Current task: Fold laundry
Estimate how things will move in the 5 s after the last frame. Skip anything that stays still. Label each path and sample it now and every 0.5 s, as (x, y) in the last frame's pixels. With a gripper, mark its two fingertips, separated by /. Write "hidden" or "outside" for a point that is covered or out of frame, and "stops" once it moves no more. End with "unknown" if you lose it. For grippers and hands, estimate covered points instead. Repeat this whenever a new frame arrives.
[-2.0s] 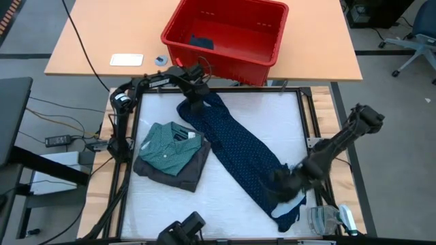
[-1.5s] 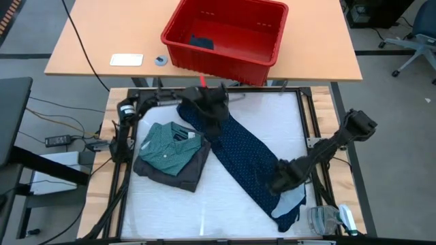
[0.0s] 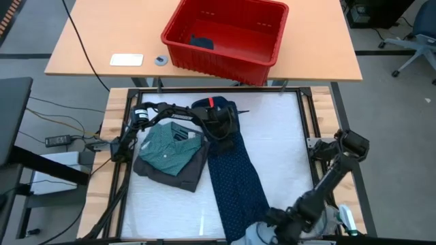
navy dotted shirt: (236, 177) (236, 174) (234, 172) (234, 171) (235, 171) (240, 176) (244, 180) stops
robot's left gripper: (230, 144)/(231, 147) (229, 141)/(231, 144) (228, 135)/(229, 138) (228, 133)/(230, 136) (231, 127)/(232, 129) (216, 131)/(218, 134) (220, 114)/(222, 117) (230, 109)/(231, 113) (232, 110)/(231, 117) (231, 116)/(230, 122) (227, 119)/(226, 124)
robot's right gripper: (277, 237)/(277, 236) (277, 222)/(279, 214) (277, 224)/(277, 223) (286, 227)/(287, 223) (265, 196)/(267, 191) (272, 214)/(274, 211) (270, 186)/(272, 184) (254, 140)/(258, 140) (251, 133)/(254, 133) stops

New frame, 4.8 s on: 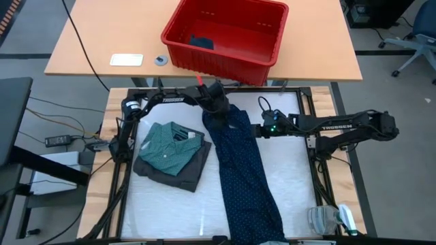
robot's left gripper: (225, 118)/(225, 124) (225, 124)/(225, 124) (228, 114)/(228, 114) (231, 110)/(231, 110) (227, 105)/(227, 105) (226, 115)/(226, 115) (215, 122)/(215, 122) (219, 108)/(219, 108) (234, 113)/(235, 114) (231, 104)/(232, 108) (230, 142)/(229, 148)
robot's right gripper: (250, 132)/(252, 132) (248, 134)/(251, 134) (250, 139)/(253, 139) (245, 135)/(251, 137) (247, 140)/(247, 140) (242, 151)/(242, 151) (242, 154)/(242, 154) (234, 152)/(234, 152) (244, 153)/(244, 154) (246, 150)/(251, 151) (261, 174)/(262, 167)

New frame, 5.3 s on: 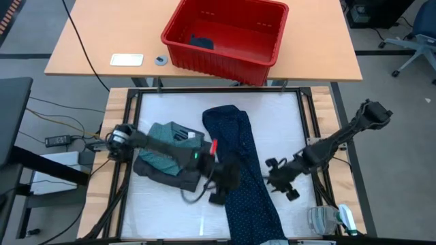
navy dotted shirt: (244, 180) (244, 180) (244, 180) (244, 181) (243, 181) (242, 179) (234, 167) (228, 153) (236, 155) (245, 162) (250, 172)
robot's left gripper: (236, 180)/(234, 188) (236, 219)/(232, 225) (242, 221)/(236, 227) (241, 223)/(238, 226) (253, 224)/(253, 224) (245, 211)/(245, 211) (224, 180)/(224, 180) (219, 150)/(219, 150) (219, 146)/(219, 146) (236, 167)/(236, 168) (239, 160)/(239, 170)
robot's right gripper: (272, 192)/(268, 185) (280, 217)/(273, 210) (284, 230)/(277, 225) (277, 228)/(272, 223) (277, 227)/(277, 227) (267, 205)/(267, 205) (248, 176)/(248, 176) (239, 156)/(239, 156) (243, 144)/(247, 141) (264, 166)/(268, 162) (271, 179)/(270, 174)

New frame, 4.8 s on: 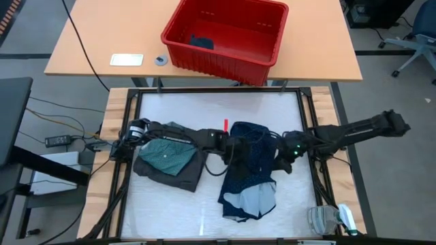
robot's left gripper: (244, 160)/(245, 165) (227, 184)/(222, 195) (225, 212)/(217, 220) (230, 211)/(225, 217) (228, 211)/(227, 213) (234, 207)/(234, 207) (241, 158)/(241, 158) (241, 125)/(241, 125) (234, 121)/(237, 126) (223, 132)/(223, 139) (213, 148)/(214, 154)
robot's right gripper: (270, 171)/(271, 166) (268, 197)/(267, 189) (263, 221)/(263, 212) (267, 219)/(268, 211) (266, 215)/(267, 211) (268, 216)/(268, 216) (262, 175)/(262, 175) (267, 139)/(267, 139) (267, 135)/(273, 133) (238, 157)/(239, 151) (241, 159)/(243, 152)

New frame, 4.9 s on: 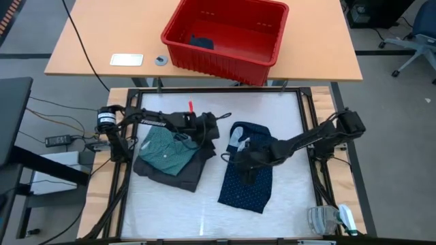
navy dotted shirt: (249, 168) (249, 166) (249, 166) (249, 166) (249, 166) (248, 166) (248, 165) (248, 162) (248, 159) stops
robot's left gripper: (215, 148)/(215, 154) (214, 146)/(216, 152) (214, 142)/(215, 147) (211, 138)/(212, 144) (214, 143)/(211, 150) (233, 145)/(229, 152) (234, 142)/(233, 146) (236, 132)/(236, 132) (256, 124)/(256, 125) (234, 117)/(232, 125) (217, 155)/(213, 162)
robot's right gripper: (237, 168)/(238, 161) (247, 131)/(250, 125) (241, 129)/(244, 125) (239, 133)/(242, 131) (236, 132)/(239, 130) (240, 154)/(242, 149) (244, 150)/(245, 148) (247, 145)/(247, 145) (256, 141)/(257, 141) (247, 158)/(248, 157) (241, 185)/(241, 184)

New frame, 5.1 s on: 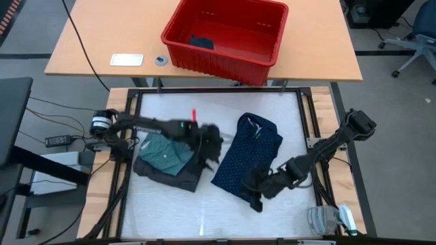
navy dotted shirt: (248, 158) (247, 157) (246, 157) (242, 152) (237, 144) (234, 137) (235, 130) (247, 141) (266, 163) (280, 180) (285, 187)
robot's left gripper: (219, 163)/(214, 170) (224, 178)/(216, 190) (223, 182)/(220, 189) (218, 197)/(217, 197) (229, 147)/(228, 148) (228, 111)/(229, 112) (231, 97)/(233, 101) (222, 83)/(225, 86) (214, 124)/(217, 128) (216, 133)/(219, 137) (189, 139)/(191, 141)
robot's right gripper: (239, 191)/(240, 189) (246, 203)/(247, 193) (245, 204)/(247, 197) (249, 211)/(249, 211) (252, 149)/(252, 149) (253, 126)/(253, 125) (248, 103)/(252, 101) (234, 130)/(235, 129) (253, 154)/(254, 153) (292, 192)/(292, 191) (274, 171)/(274, 170)

